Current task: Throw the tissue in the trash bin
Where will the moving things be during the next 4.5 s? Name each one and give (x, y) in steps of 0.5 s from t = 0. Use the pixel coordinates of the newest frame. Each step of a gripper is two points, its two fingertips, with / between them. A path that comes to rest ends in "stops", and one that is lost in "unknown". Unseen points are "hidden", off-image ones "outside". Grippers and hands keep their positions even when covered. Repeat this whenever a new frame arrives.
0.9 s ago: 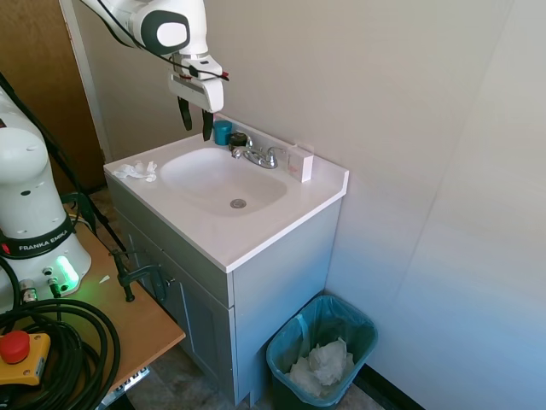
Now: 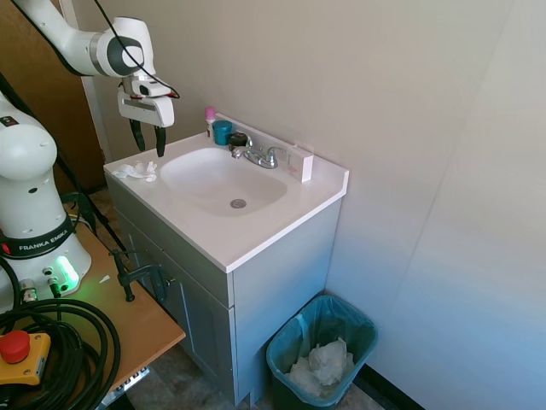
crumpled white tissue: (136, 171) (136, 171) (137, 171) (139, 169) (156, 136) (208, 142) (278, 186) (336, 221) (338, 258) (325, 360)
robot gripper with black fingers: (142, 151)/(160, 156) (137, 163)/(154, 172) (137, 169)/(150, 177) (141, 169)/(148, 174) (162, 135)/(165, 139) (214, 140)/(216, 144) (282, 183)/(284, 186) (339, 217)/(341, 221) (348, 217)/(350, 225) (346, 207)/(349, 226)

